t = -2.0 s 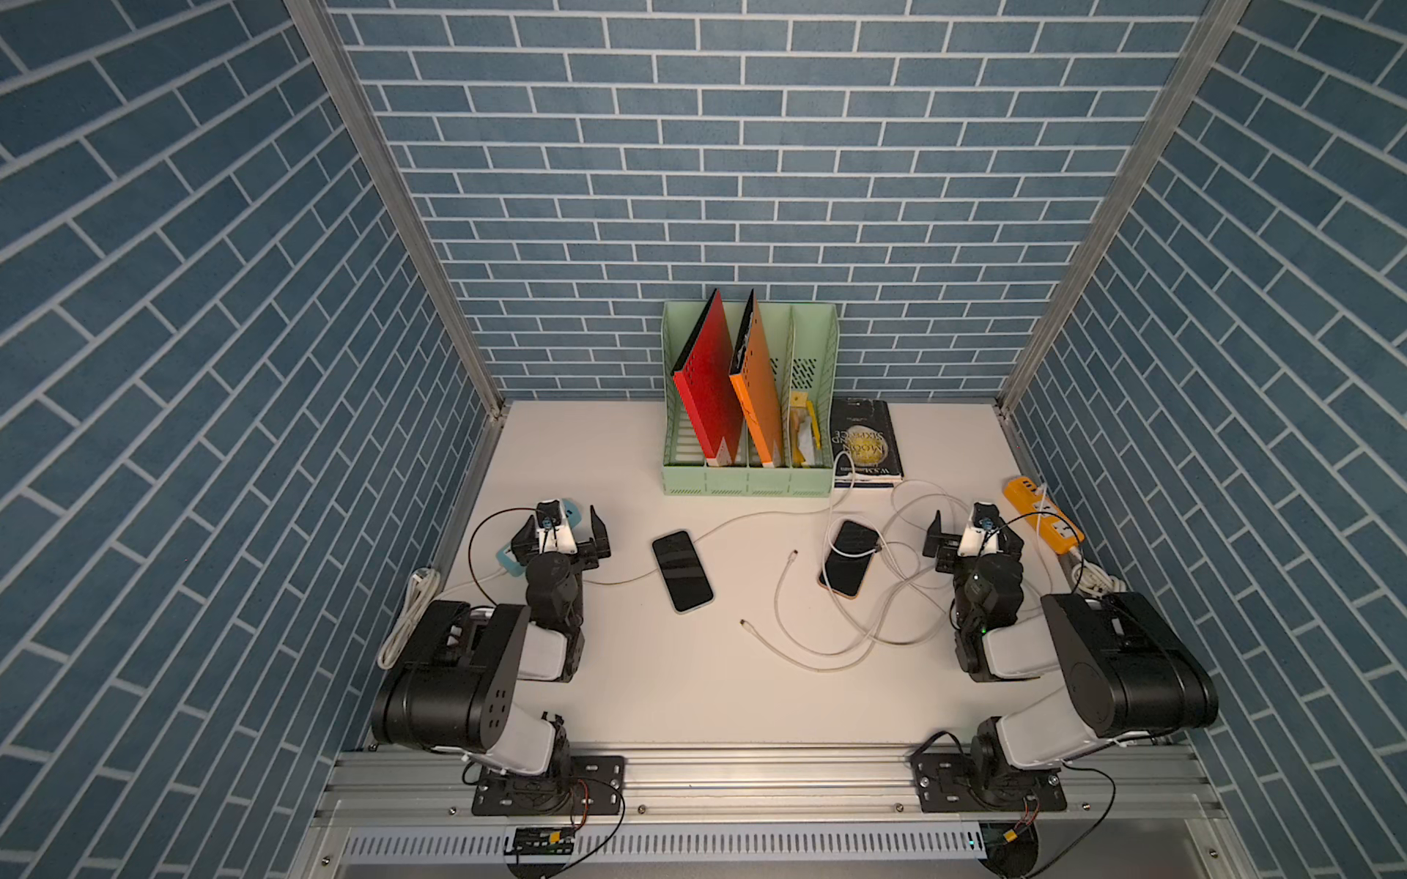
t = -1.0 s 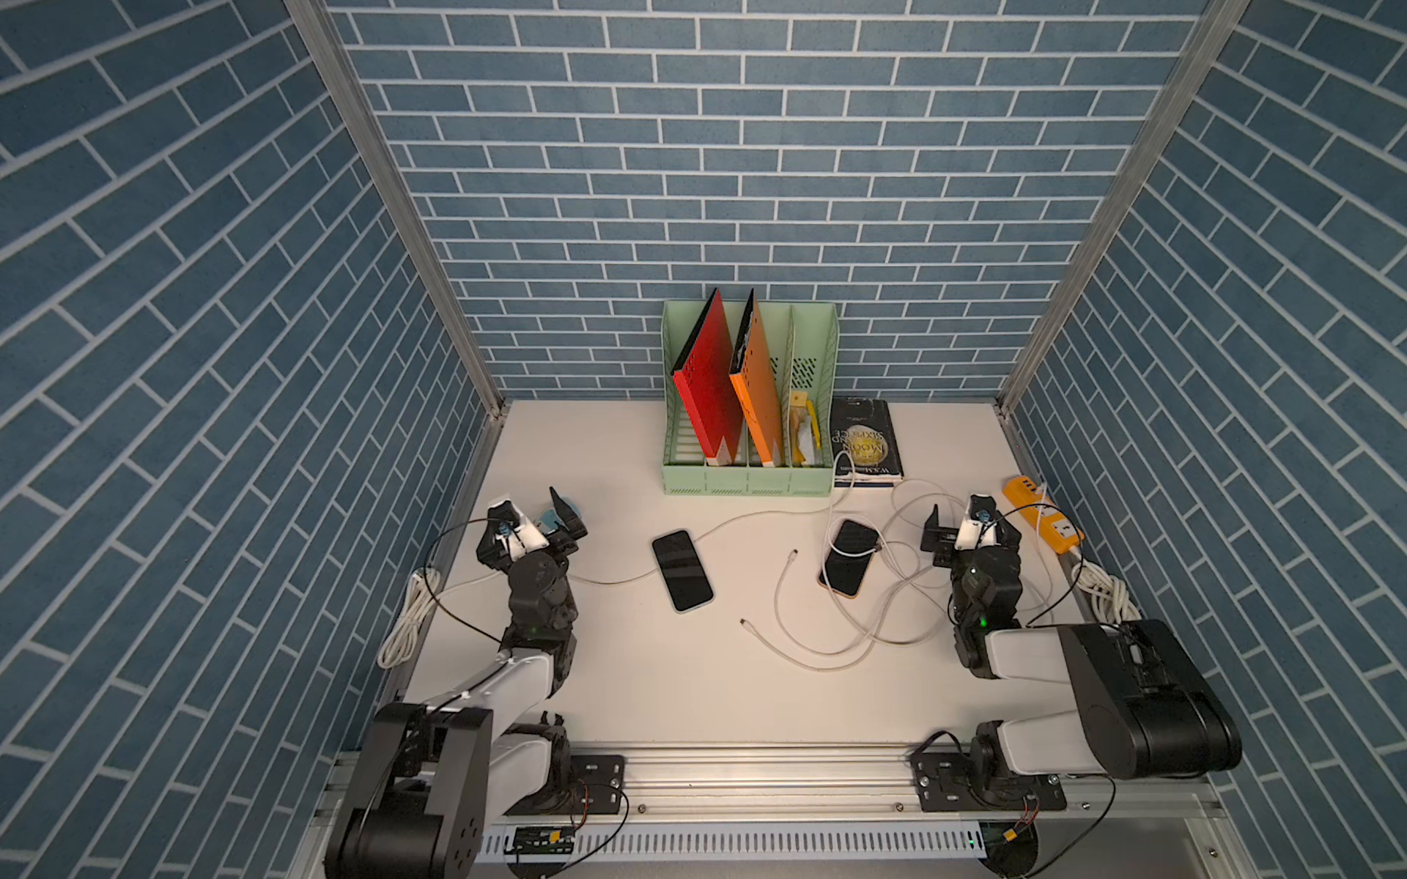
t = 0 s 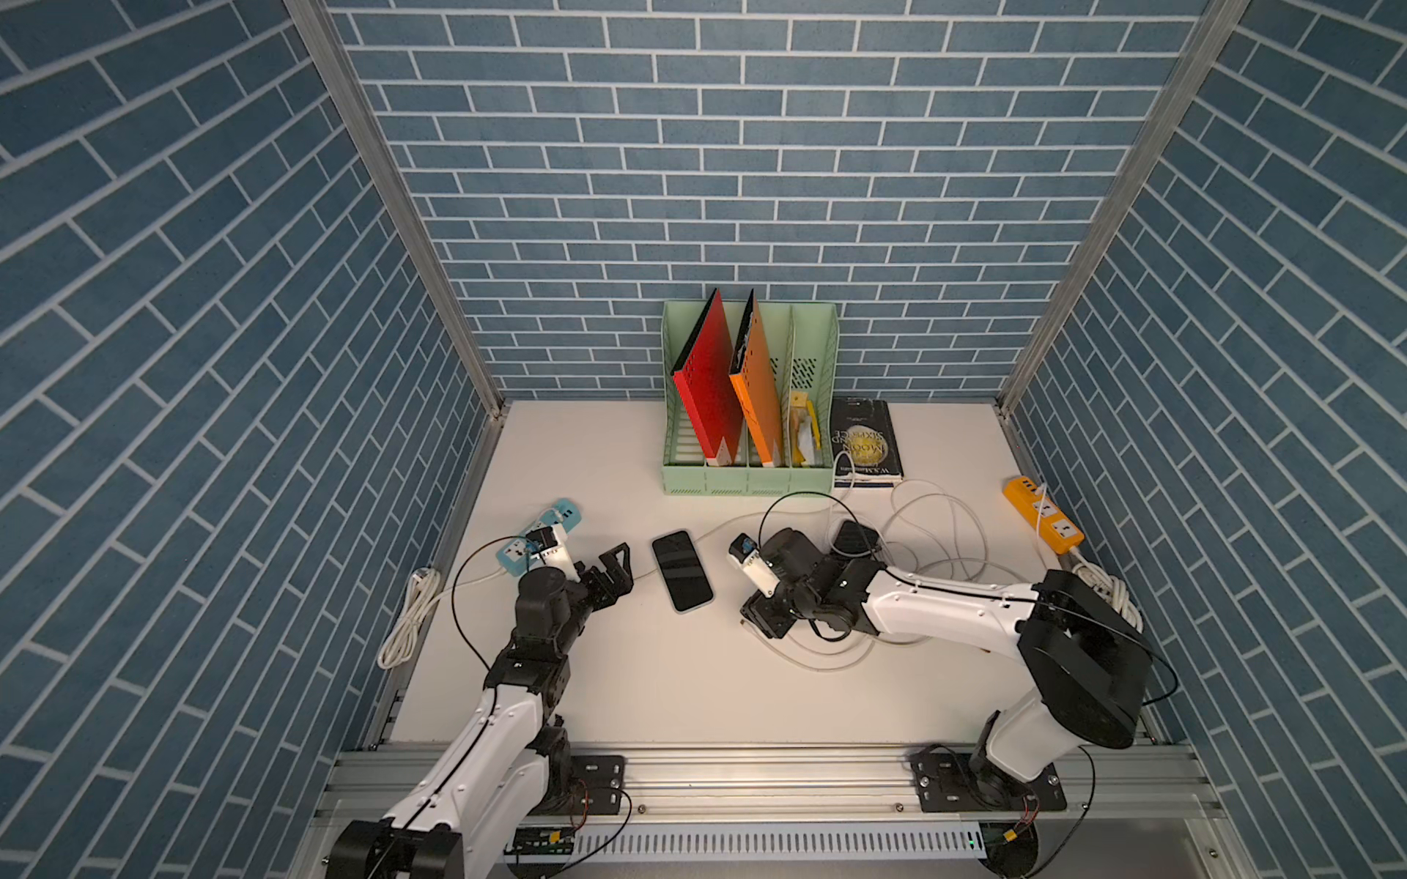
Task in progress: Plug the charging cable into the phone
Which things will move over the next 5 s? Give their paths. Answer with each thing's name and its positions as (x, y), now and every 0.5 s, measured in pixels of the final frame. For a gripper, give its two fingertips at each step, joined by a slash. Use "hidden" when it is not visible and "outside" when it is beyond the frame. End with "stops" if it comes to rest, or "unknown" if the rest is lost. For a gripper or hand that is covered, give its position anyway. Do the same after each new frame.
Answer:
left gripper: (598, 558)/(627, 545) (624, 569)/(640, 554) (688, 596)/(710, 587) (739, 602)/(767, 600) (741, 627)/(776, 617) (743, 651)/(784, 634) (739, 659)/(774, 645) (739, 654)/(764, 643) (740, 651)/(751, 645) (738, 642)/(745, 639) (734, 613)/(741, 611)
right gripper: (743, 613)/(772, 628) (745, 617)/(772, 635) (800, 565)/(822, 591) (816, 563)/(835, 591) (820, 558)/(839, 590) (824, 554)/(842, 589) (826, 555)/(844, 591) (827, 556)/(844, 591) (827, 556)/(844, 591) (823, 556)/(833, 588) (809, 565)/(800, 591)

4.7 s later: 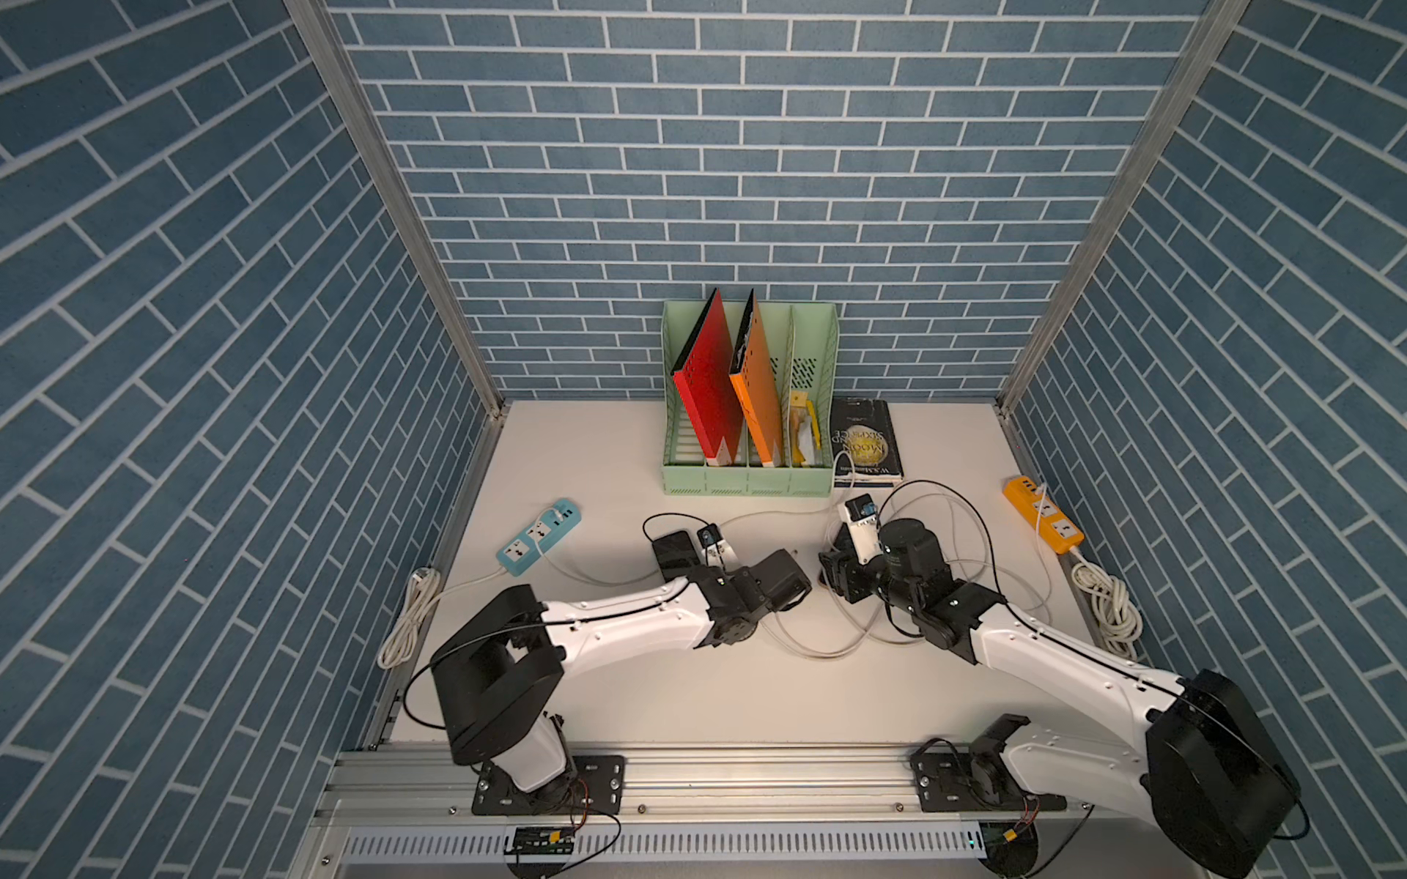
left gripper: (736, 637)/(743, 635) (733, 596)/(739, 593) (744, 592)/(748, 588) (761, 547)/(761, 540) (768, 559)/(768, 553) (772, 563)/(771, 558) (774, 565)/(758, 558) (759, 571)/(720, 560) (721, 589)/(673, 583) (724, 586)/(662, 601) (718, 576)/(647, 596)
right gripper: (820, 556)/(827, 587) (800, 571)/(781, 593) (803, 566)/(784, 588) (781, 578)/(778, 600) (770, 575)/(769, 593) stops

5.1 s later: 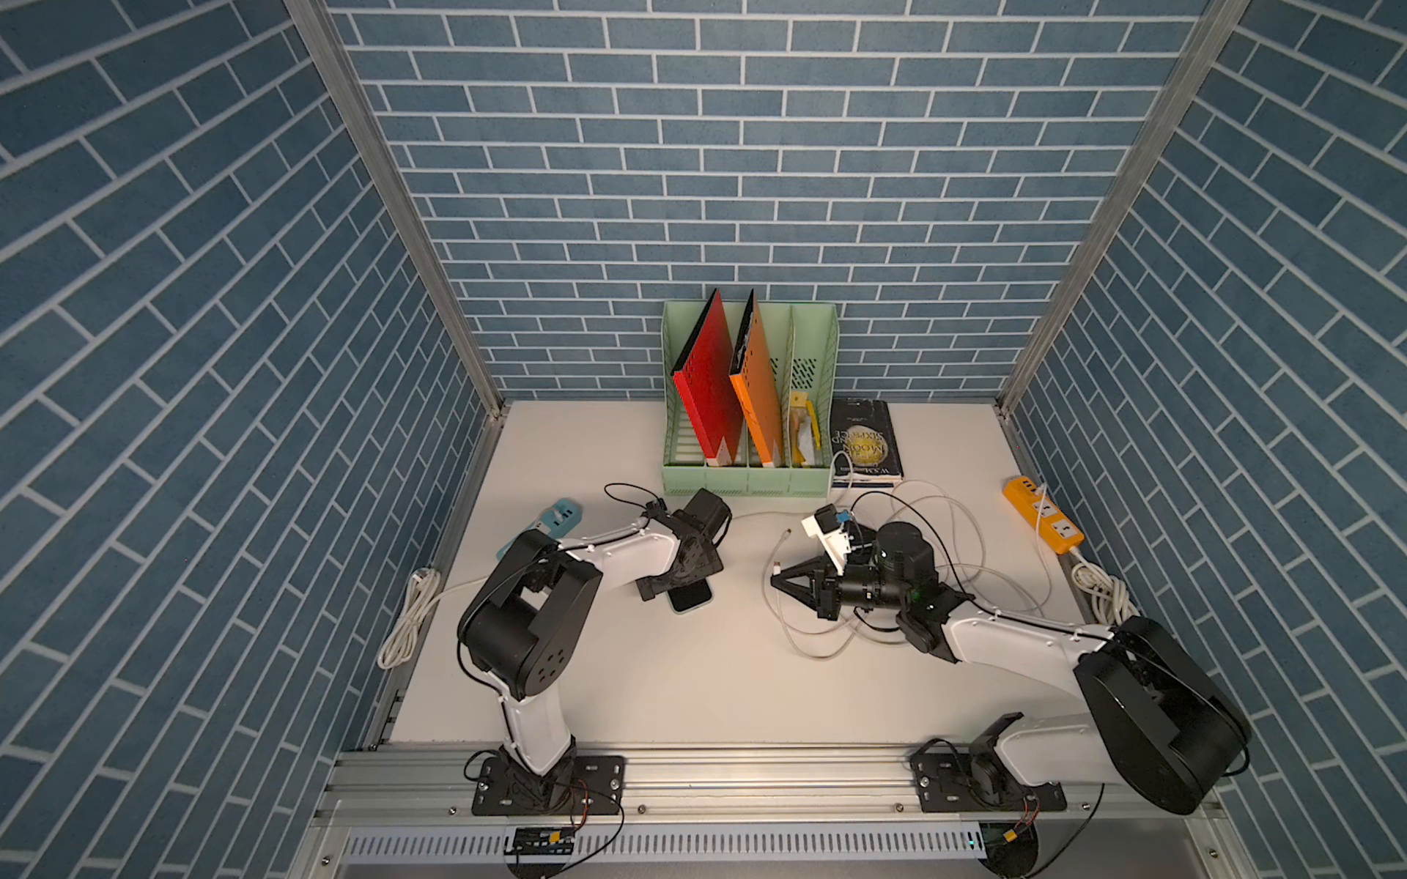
left gripper: (717, 574)/(644, 596) (710, 569)/(651, 587) (707, 562)/(656, 579) (713, 556)/(665, 573) (725, 558)/(676, 576) stops
right gripper: (772, 578)/(769, 582) (772, 578)/(769, 583) (757, 596)/(755, 600) (731, 621)/(729, 625) stops

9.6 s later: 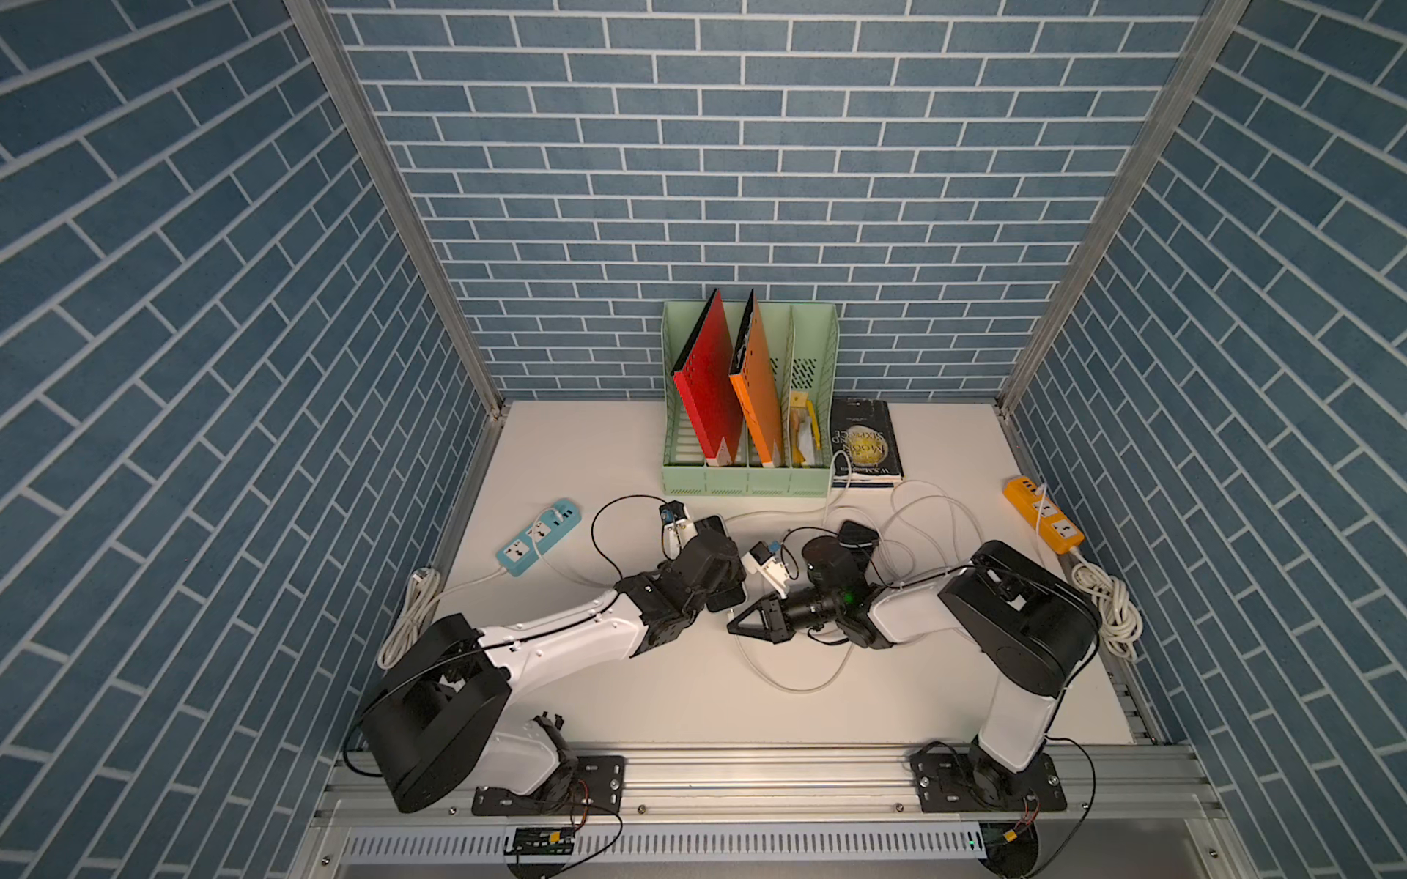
black phone with light blue edge: (717, 565) (723, 567) (723, 567) (715, 564) (692, 574) (680, 580) stops
left gripper: (741, 565)/(693, 578) (747, 569)/(698, 580) (747, 569)/(699, 580) (740, 566)/(691, 579) (717, 574)/(668, 590) (711, 576)/(653, 597) (709, 571)/(650, 590) (706, 568)/(651, 584) (710, 580)/(660, 591) (707, 592)/(661, 595) (741, 590)/(693, 590)
right gripper: (728, 624)/(728, 628) (734, 624)/(734, 628) (736, 622)/(734, 630) (749, 600)/(740, 614) (758, 588)/(750, 601) (761, 587)/(754, 598) (784, 570)/(787, 590) (817, 549)/(826, 582) (831, 545)/(829, 580) (791, 531)/(791, 564) (789, 518)/(791, 552)

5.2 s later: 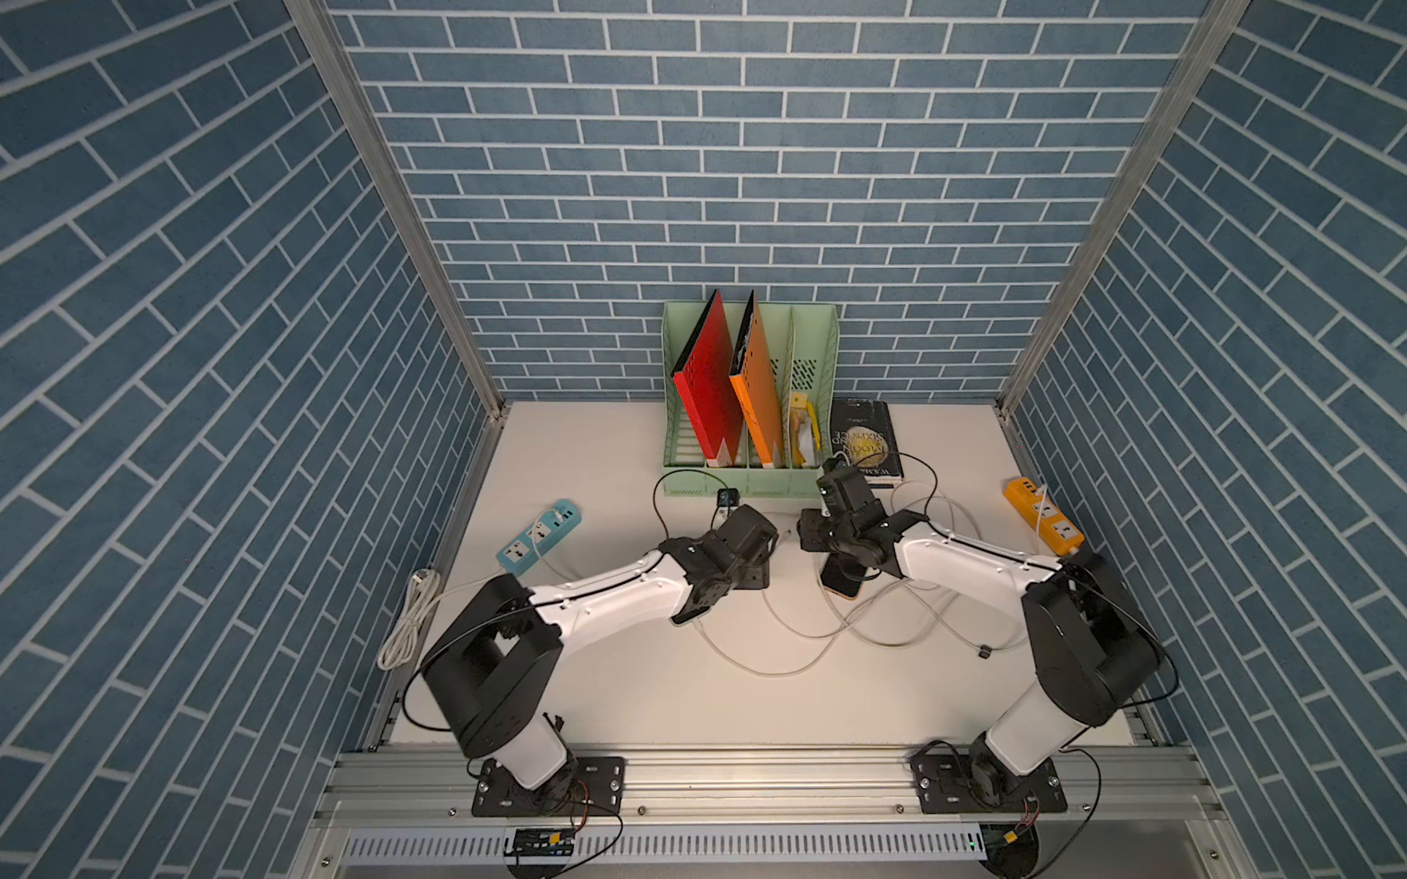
left gripper: (765, 585)/(714, 585) (793, 581)/(749, 579) (799, 563)/(762, 560) (777, 563)/(768, 561) (769, 563)/(762, 561) (769, 555)/(764, 551) (780, 554)/(776, 549) (780, 557)/(776, 552) (778, 562)/(773, 557) (779, 571)/(773, 565) (783, 582)/(778, 578)
right gripper: (802, 514)/(805, 549) (843, 534)/(841, 568) (858, 541)/(855, 571) (851, 543)/(851, 572) (816, 556)/(819, 574) (809, 554)/(799, 564) (789, 547)/(783, 556) (779, 541)/(777, 549) (773, 543)/(773, 550) stops

